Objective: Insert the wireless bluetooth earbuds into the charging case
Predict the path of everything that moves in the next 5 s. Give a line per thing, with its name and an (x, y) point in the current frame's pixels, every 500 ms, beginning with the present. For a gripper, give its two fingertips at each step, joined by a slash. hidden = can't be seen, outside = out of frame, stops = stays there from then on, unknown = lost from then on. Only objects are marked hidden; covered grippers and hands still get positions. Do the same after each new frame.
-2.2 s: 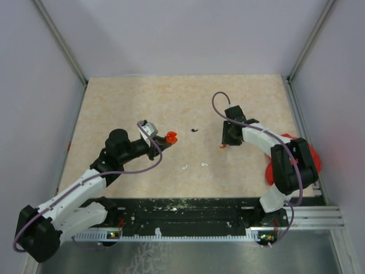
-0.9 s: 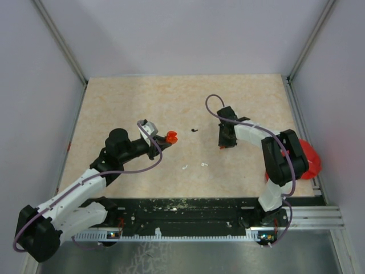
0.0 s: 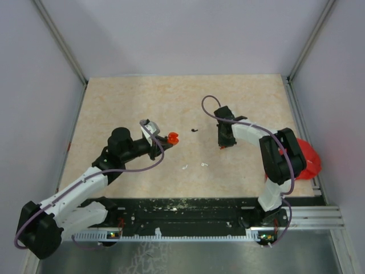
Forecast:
orange charging case: (173, 138) (174, 134) (176, 131) (177, 129) (176, 129) hidden hidden hidden hidden hidden (181, 132)
robot's left gripper: (171, 142)/(172, 144) (173, 138)/(174, 139) (175, 136)/(176, 138) (177, 132)/(177, 134) (179, 132)/(180, 134) (179, 131)/(180, 133) (179, 131)/(180, 132) (179, 129)/(180, 131) (180, 130)/(181, 131) (180, 130)/(180, 132) (179, 137)/(180, 139)
robot's right gripper: (223, 146)/(225, 146) (216, 131)/(218, 131) (200, 124)/(202, 122) (189, 121)/(191, 119) (183, 120)/(186, 118) (183, 121)/(185, 118) (181, 123)/(183, 121) (181, 124)/(183, 121) (179, 127)/(183, 123) (177, 128)/(185, 120) (190, 121)/(201, 111)

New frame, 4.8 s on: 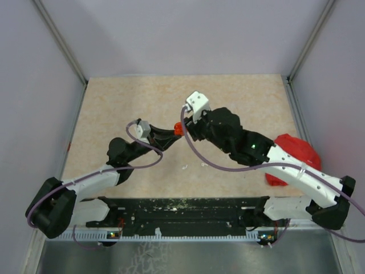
orange charging case: (180, 129) (181, 135) (182, 140) (182, 141) (183, 143) (183, 146) (182, 150) (182, 153) (183, 151) (195, 146) (221, 144)
robot's left gripper: (179, 132)/(180, 134) (181, 140)/(181, 142) (181, 144)/(182, 145) (182, 144)/(182, 146) (182, 144)/(182, 145) (181, 147)/(181, 148) (180, 151)/(180, 153) (181, 154)/(180, 156) (180, 152)/(180, 155) (169, 136)/(174, 143) (146, 128)/(158, 134)
robot's right gripper: (185, 123)/(194, 115) (184, 129)/(194, 117) (176, 144)/(182, 131) (178, 146)/(182, 134) (182, 145)/(187, 133) (189, 158)/(193, 144) (186, 159)/(187, 149) (184, 157)/(184, 151) (183, 155)/(184, 151) (192, 140)/(193, 138) (223, 144)/(226, 145)

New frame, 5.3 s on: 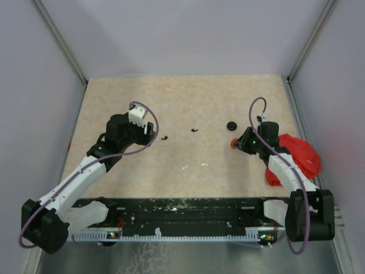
orange charging case: (235, 143) (243, 149) stops
robot's left gripper: (141, 127)/(155, 132) (137, 126)/(152, 132) (136, 126)/(152, 132) (136, 129)/(153, 132) (142, 132)/(156, 131) (142, 134)/(154, 133) (137, 135)/(149, 133) (132, 141)/(145, 138) (138, 133)/(148, 132) (139, 133)/(148, 132) (149, 126)/(157, 129)
robot's right gripper: (234, 144)/(237, 146) (243, 148)/(245, 150) (244, 149)/(253, 156) (236, 137)/(248, 143) (228, 137)/(240, 140) (223, 138)/(236, 140) (222, 138)/(235, 139) (221, 139)/(234, 139) (221, 139)/(234, 139) (221, 139)/(234, 139) (215, 140)/(228, 139)

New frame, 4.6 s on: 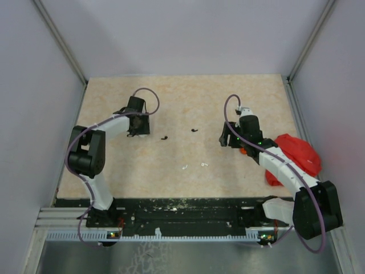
white charging case: (142, 133) hidden hidden hidden (180, 130) (183, 129) (189, 127) (189, 129) (183, 134) (181, 137) (181, 138)
robot's left gripper: (139, 134)/(148, 133) (151, 124)/(159, 128) (167, 121)/(172, 130) (177, 124)/(181, 134) (180, 126)/(183, 136) (178, 126)/(183, 141) (174, 127)/(180, 141) (175, 129)/(177, 138) (178, 132)/(179, 138) (180, 136)/(180, 139) (180, 138)/(180, 140)
robot's right gripper: (220, 139)/(233, 140) (213, 137)/(225, 137) (201, 127)/(211, 126) (182, 129)/(190, 127) (177, 132)/(182, 130) (180, 132)/(182, 131) (190, 128)/(192, 126) (188, 130)/(190, 128) (183, 137)/(183, 134) (181, 140)/(181, 137) (181, 142)/(183, 136)

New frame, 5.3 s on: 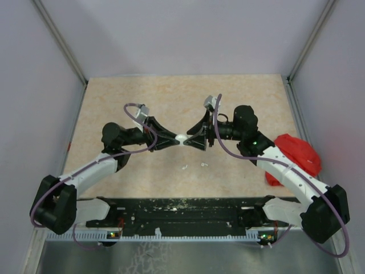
white charging case: (181, 139) (181, 140) (181, 142) (181, 143) (180, 144) (180, 145) (180, 147) (180, 149) (180, 150) (177, 144) (164, 134)
robot's left gripper: (180, 139)/(180, 141) (179, 140)/(179, 142) (179, 142)/(178, 144) (178, 144)/(178, 146) (178, 144)/(178, 146) (178, 143)/(178, 147) (177, 147)/(177, 153) (177, 149)/(176, 153) (177, 152)/(177, 155) (176, 150)/(176, 152) (162, 133)/(164, 135)
robot's right gripper: (184, 141)/(186, 133) (185, 141)/(188, 133) (187, 138)/(191, 131) (185, 140)/(189, 133) (183, 142)/(184, 138) (184, 141)/(185, 138) (183, 143)/(184, 141) (183, 147)/(184, 145) (182, 147)/(183, 145) (182, 148)/(185, 141) (192, 148)/(199, 141)

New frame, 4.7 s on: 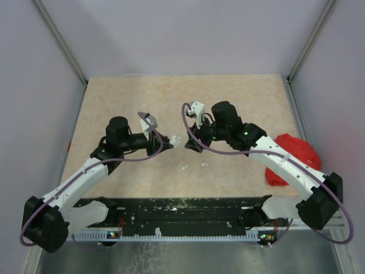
white charging case: (175, 140) (155, 128) (146, 122) (145, 121) (145, 121) (149, 122) (157, 123) (165, 124) (175, 121) (181, 122) (181, 122)
robot's left gripper: (172, 143)/(173, 145) (153, 128)/(155, 129) (145, 125)/(147, 126) (144, 124)/(147, 125) (145, 125)/(147, 126) (145, 125)/(148, 126) (154, 128)/(156, 130) (164, 128)/(166, 130) (176, 126)/(177, 128) (179, 126)/(181, 128) (181, 126)/(182, 128)
robot's right gripper: (185, 146)/(190, 137) (196, 153)/(203, 148) (202, 165)/(206, 161) (203, 167)/(206, 164) (202, 166)/(205, 163) (202, 164)/(204, 163) (198, 146)/(201, 144) (195, 123)/(198, 121) (186, 117)/(188, 116) (184, 116)/(186, 114) (182, 117)/(185, 115)

